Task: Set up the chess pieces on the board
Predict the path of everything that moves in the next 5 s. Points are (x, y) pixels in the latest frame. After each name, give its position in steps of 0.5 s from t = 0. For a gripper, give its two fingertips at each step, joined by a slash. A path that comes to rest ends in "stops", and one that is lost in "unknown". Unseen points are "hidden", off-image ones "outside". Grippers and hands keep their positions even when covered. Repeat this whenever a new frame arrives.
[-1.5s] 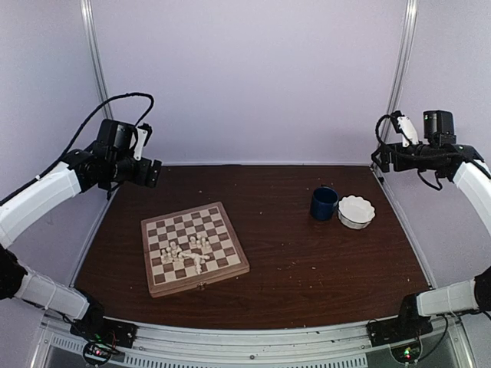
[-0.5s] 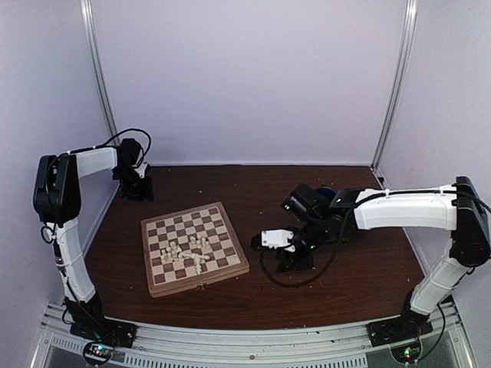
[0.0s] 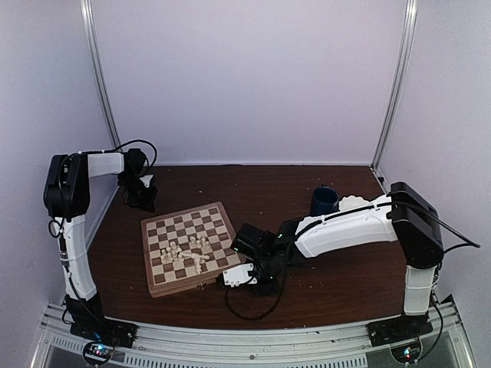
wooden chessboard: (193, 248) (201, 251) (209, 254) (229, 255) (229, 255) (235, 253) (246, 250) (252, 250) (257, 250) stops
white chess knight: (192, 244) (203, 251) (214, 258) (236, 258) (236, 258) (239, 252) (244, 237) (248, 234) stops
white chess knight: (173, 247) (195, 242) (217, 238) (234, 238) (234, 238) (234, 238) hidden hidden (272, 235) stops
tall white chess piece: (174, 255) (200, 246) (226, 237) (243, 236) (243, 236) (243, 236) hidden hidden (272, 227) stops
white chess pawn: (163, 253) (192, 244) (220, 236) (238, 235) (238, 235) (238, 235) hidden hidden (282, 233) stops
white chess pawn: (163, 259) (195, 247) (226, 234) (243, 233) (243, 233) (243, 233) hidden hidden (283, 228) stops
robot's left gripper: (154, 211)/(154, 211) (153, 223)/(153, 223) (166, 245)/(166, 245) (185, 214)/(185, 214) (206, 205)/(206, 205) (197, 224)/(197, 224) (194, 249)/(194, 249) (203, 279)/(203, 279) (202, 228)/(216, 235) (183, 171)/(210, 177) (176, 181)/(194, 178)
robot's right gripper: (252, 287)/(252, 287) (249, 268)/(249, 268) (264, 230)/(264, 230) (284, 221)/(284, 220) (273, 296)/(273, 296) (271, 294)/(271, 294) (295, 245)/(295, 245) (290, 242)/(290, 242) (291, 228)/(294, 215) (255, 223)/(261, 210) (247, 233)/(252, 224)

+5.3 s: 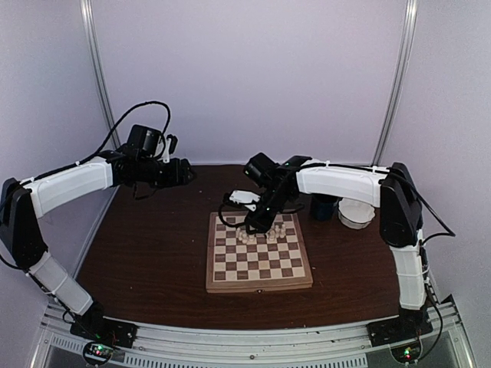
white chess knight: (252, 235) (252, 235) (252, 235) (257, 241) (281, 260) (289, 271) stops
robot's left gripper: (178, 180)/(196, 176) (178, 180)/(195, 175) (179, 180)/(196, 175) (178, 179)/(195, 175) (174, 171)/(191, 167) (173, 170)/(190, 167) (172, 169)/(189, 166) (172, 170)/(189, 166) (173, 170)/(190, 167) stops
robot's right gripper: (249, 233)/(253, 225) (249, 235)/(253, 229) (251, 237)/(252, 234) (257, 238)/(257, 236) (295, 265)/(295, 263) (290, 270)/(290, 269) (288, 269)/(288, 267) (289, 270)/(289, 262) (272, 230)/(274, 225) (273, 238)/(274, 231) (270, 239)/(271, 228)

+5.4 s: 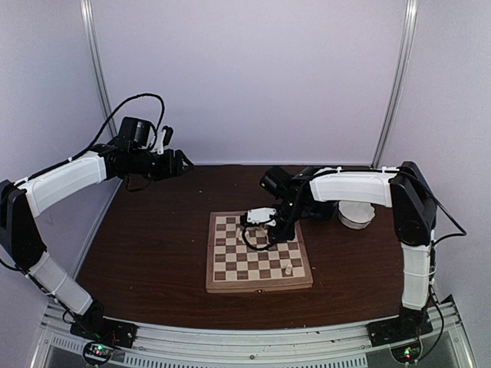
white chess knight: (272, 235) (272, 235) (261, 247) (252, 257) hidden hidden hidden hidden (231, 273) stops
robot's right gripper: (271, 242)/(272, 235) (271, 239)/(272, 236) (272, 232)/(273, 229) (238, 273)/(237, 269) (231, 274)/(230, 270) (231, 276)/(231, 272) (232, 277)/(231, 268) (240, 251)/(241, 242) (274, 215)/(278, 206) (271, 224)/(275, 215) (271, 223)/(274, 218)

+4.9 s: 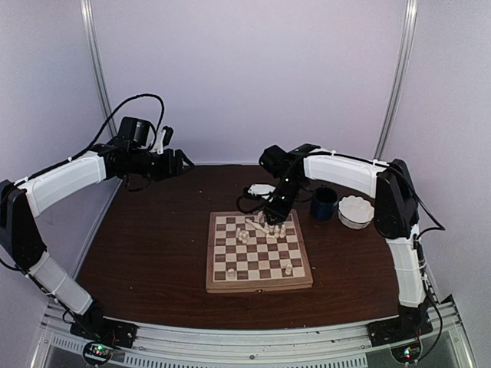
tall white chess piece: (272, 227) (272, 227) (274, 223) (277, 217) (274, 235) (265, 264) (262, 272) stops
robot's right gripper: (271, 223)/(274, 218) (271, 223)/(273, 219) (272, 224)/(273, 221) (278, 213)/(279, 211) (270, 250)/(270, 247) (264, 269)/(263, 266) (261, 269)/(261, 266) (263, 270)/(263, 267) (264, 270)/(263, 267) (265, 269)/(265, 267) (267, 274)/(266, 263)

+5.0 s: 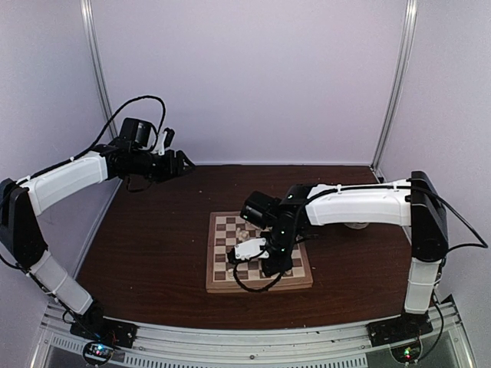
white chess pawn: hidden (282, 233) (282, 233) (282, 233) (282, 233) (285, 234) (291, 243) (292, 259) (294, 260) stops
robot's right gripper: (268, 275)/(266, 263) (272, 212)/(275, 202) (288, 222)/(291, 216) (284, 232)/(287, 226) (282, 234)/(285, 229) (282, 233)/(283, 231) (296, 240)/(296, 238) (292, 257)/(293, 255) (294, 259)/(294, 257) (296, 261)/(297, 258) (293, 251)/(295, 241)

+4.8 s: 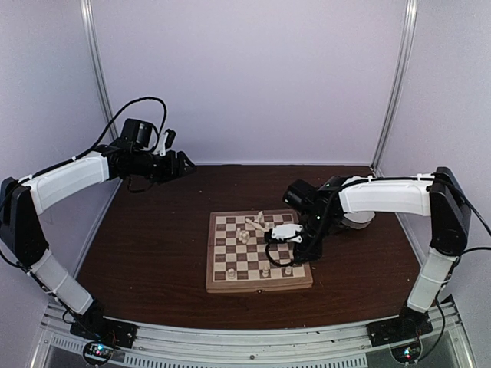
white chess pawn: hidden hidden (283, 228) (283, 228) (283, 228) (284, 228) (288, 231) (288, 232) (288, 232) (288, 232) (293, 231)
robot's right gripper: (297, 263)/(298, 254) (288, 224)/(291, 215) (284, 227)/(287, 221) (285, 227)/(288, 222) (282, 224)/(284, 222) (284, 225)/(285, 223) (287, 229)/(289, 225) (288, 230)/(290, 226) (288, 230)/(290, 227) (289, 231)/(291, 228) (293, 229)/(294, 227)

